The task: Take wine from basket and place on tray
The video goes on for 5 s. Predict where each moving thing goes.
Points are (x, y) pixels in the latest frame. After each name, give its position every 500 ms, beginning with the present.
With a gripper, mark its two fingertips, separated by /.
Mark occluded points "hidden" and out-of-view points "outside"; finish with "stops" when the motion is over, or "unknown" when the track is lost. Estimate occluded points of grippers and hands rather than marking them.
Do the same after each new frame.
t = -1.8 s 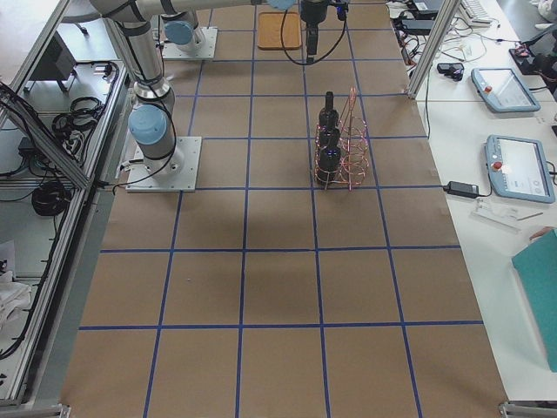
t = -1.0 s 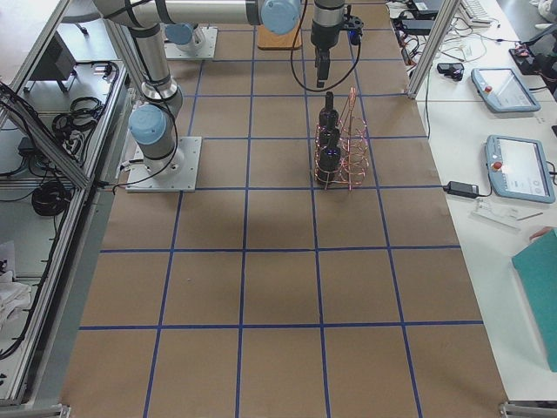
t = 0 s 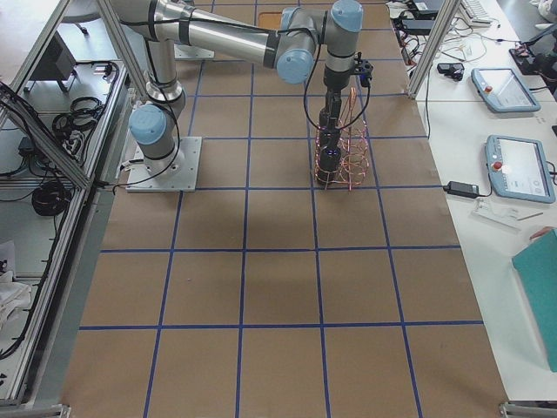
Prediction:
dark wine bottle: (329, 141) (329, 141) (329, 141) (327, 133) (316, 98) (290, 65) (283, 58) (282, 61) stops
right gripper: (332, 123)/(332, 115) (332, 122)/(332, 115) (332, 121)/(332, 116) (330, 111)/(330, 106) (320, 70)/(320, 66) (293, 36)/(293, 32) (283, 30)/(286, 27) (280, 34)/(286, 32) (277, 37)/(286, 36) (291, 34)/(295, 31) (298, 49)/(300, 45)

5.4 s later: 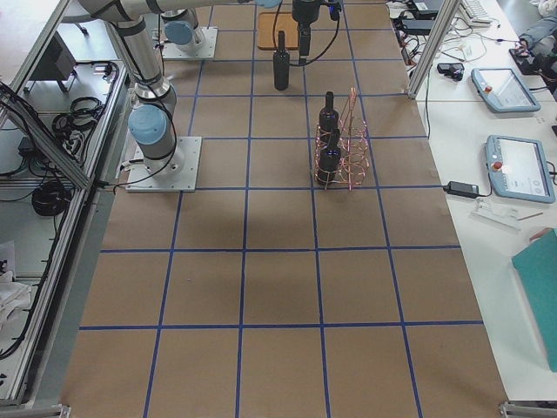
dark wine bottle: (281, 64) (281, 64) (281, 64) (281, 64) (281, 64) (281, 64) (282, 63) (284, 59) (291, 37) (288, 27) (285, 17)
left gripper: outside outside outside outside outside outside (279, 37)/(286, 38) (282, 33)/(288, 35) (289, 12)/(295, 14) outside outside

